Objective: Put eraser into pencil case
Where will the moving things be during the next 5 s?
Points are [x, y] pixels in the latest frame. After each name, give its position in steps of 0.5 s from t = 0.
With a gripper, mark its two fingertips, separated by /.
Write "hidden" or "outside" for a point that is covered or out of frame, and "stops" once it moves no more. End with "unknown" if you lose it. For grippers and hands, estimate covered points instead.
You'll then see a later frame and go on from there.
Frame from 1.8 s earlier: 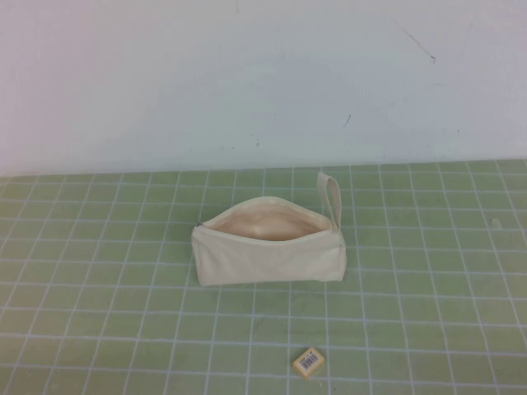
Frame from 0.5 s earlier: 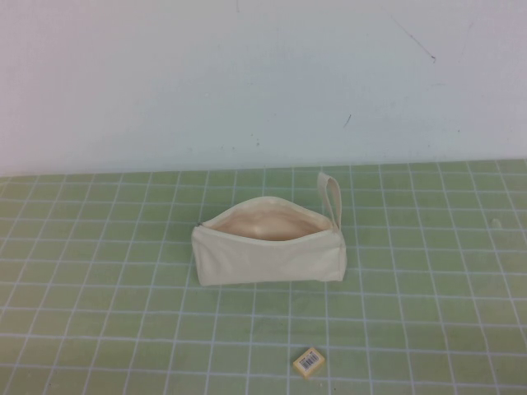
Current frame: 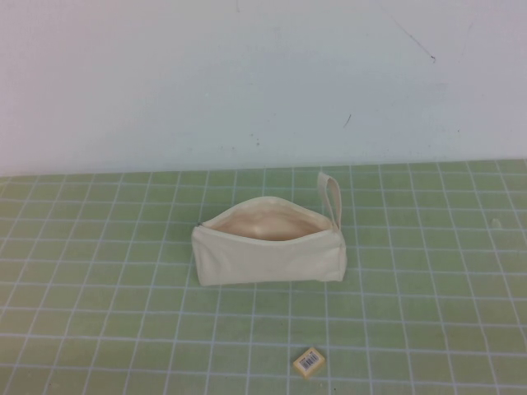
yellow eraser with barcode: [309, 362] [309, 362] [309, 362] [309, 362] hidden hidden hidden [304, 367] [249, 258] hidden hidden
robot's right gripper: outside outside outside [442, 337]/[442, 337] [330, 378]/[340, 357] [294, 372]/[313, 343] [298, 376]/[310, 357] [290, 369]/[299, 350] [238, 258]/[248, 239] [241, 201]/[250, 181] [277, 199]/[290, 167]

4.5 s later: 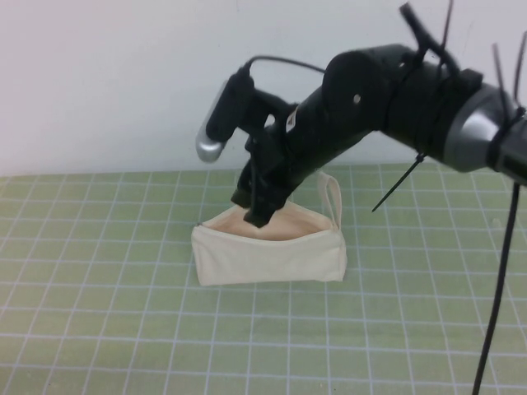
robot's right gripper: [241, 201]/[250, 181] [277, 199]/[290, 167] [351, 73]/[351, 72] [514, 265]/[514, 265] outside outside outside outside outside outside outside

